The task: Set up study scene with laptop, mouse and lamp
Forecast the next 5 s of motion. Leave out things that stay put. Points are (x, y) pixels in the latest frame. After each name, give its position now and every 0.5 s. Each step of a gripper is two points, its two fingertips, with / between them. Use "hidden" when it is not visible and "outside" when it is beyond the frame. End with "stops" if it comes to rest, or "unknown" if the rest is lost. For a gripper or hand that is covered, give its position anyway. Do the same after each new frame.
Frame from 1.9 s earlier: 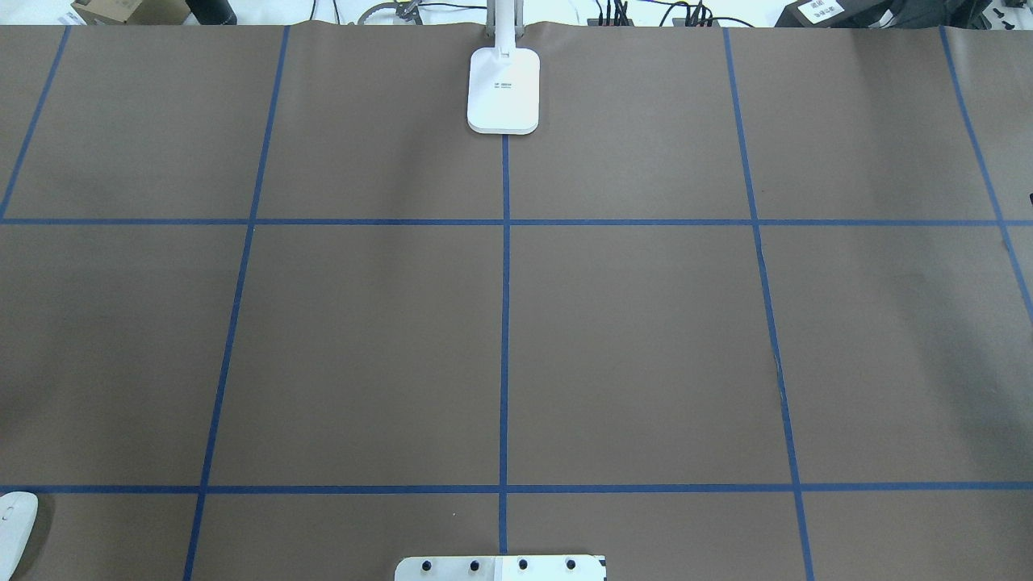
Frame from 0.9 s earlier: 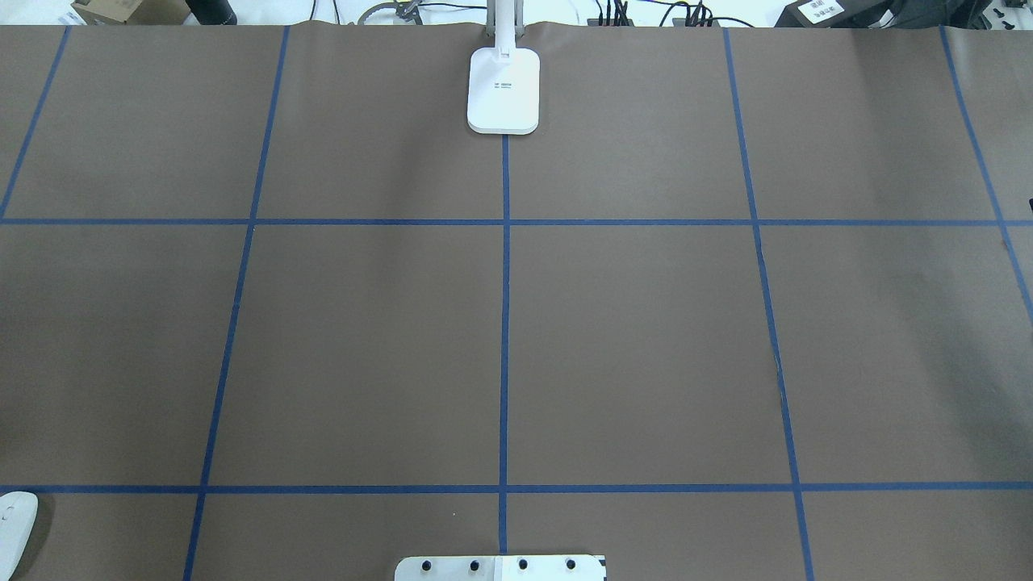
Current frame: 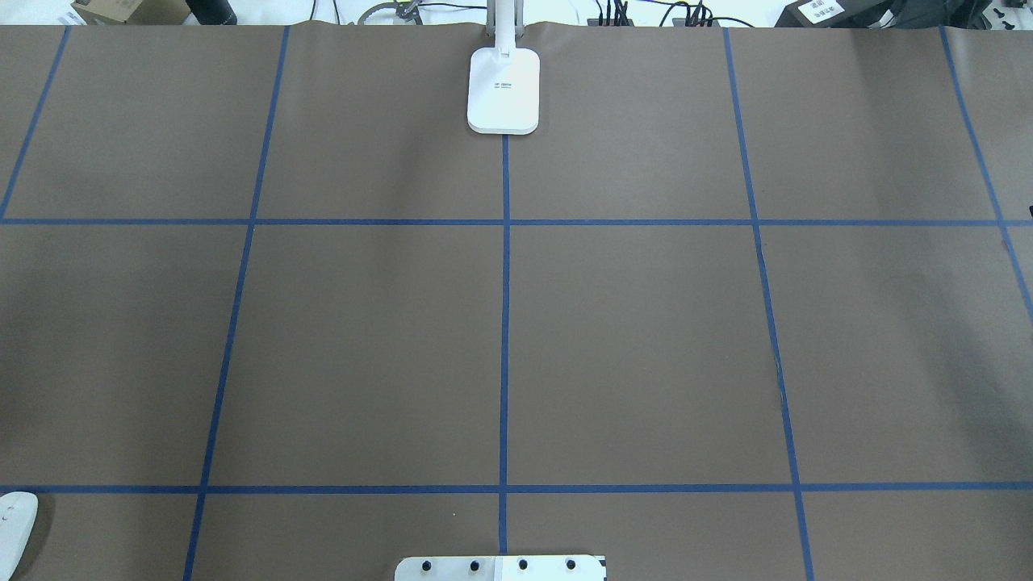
open grey laptop: hidden hidden hidden hidden hidden (37, 342) (163, 273) (297, 246) (420, 217) (457, 213) (486, 212)
robot's left gripper: outside outside outside outside outside outside (56, 134)/(59, 130) (254, 123)/(256, 120) (410, 98)/(410, 95) (489, 103)/(489, 100) (495, 100)/(495, 97)
robot's right gripper: (1031, 213)/outside (1030, 208)/outside (1029, 208)/outside (1028, 209)/outside (1026, 214)/outside (1026, 218)/outside (1022, 225)/outside (1023, 233)/outside (1020, 238)/outside stops

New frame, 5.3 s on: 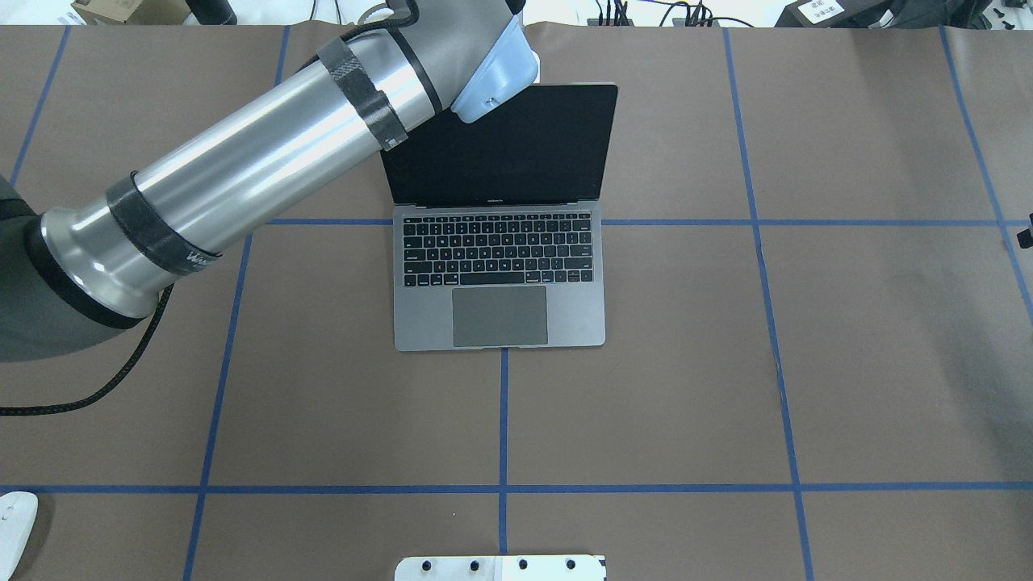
robot's left gripper: (493, 99)/(493, 97) (490, 100)/(490, 98) (471, 116)/(472, 110) (472, 127)/(476, 101) (428, 160)/(440, 109) (282, 213)/(316, 156) (109, 244)/(178, 201) outside/(49, 210) outside outside outside
robot's right gripper: (1019, 241)/outside (1019, 241)/outside (1020, 243)/outside (1020, 245)/outside (1018, 243)/outside (1012, 233)/outside (1007, 220)/outside (1018, 222)/outside (1022, 226)/outside (1027, 234)/outside outside

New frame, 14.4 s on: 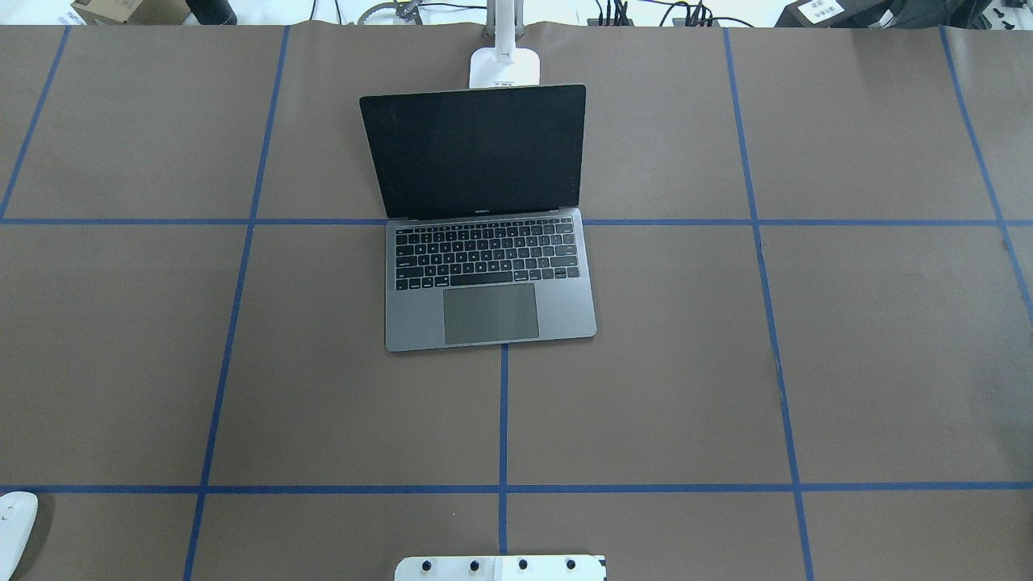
black mouse pad: hidden hidden hidden (1022, 510) (1010, 461) (985, 411) (934, 353) (867, 290) (829, 280) (785, 297) (749, 302)
robot's right gripper: outside outside outside outside (1022, 436)/(1022, 435) (1009, 383)/(1009, 383) (941, 304)/(941, 304) (882, 233)/(882, 233) (838, 228)/(839, 228) (797, 249)/(797, 249) (756, 253)/(756, 253)

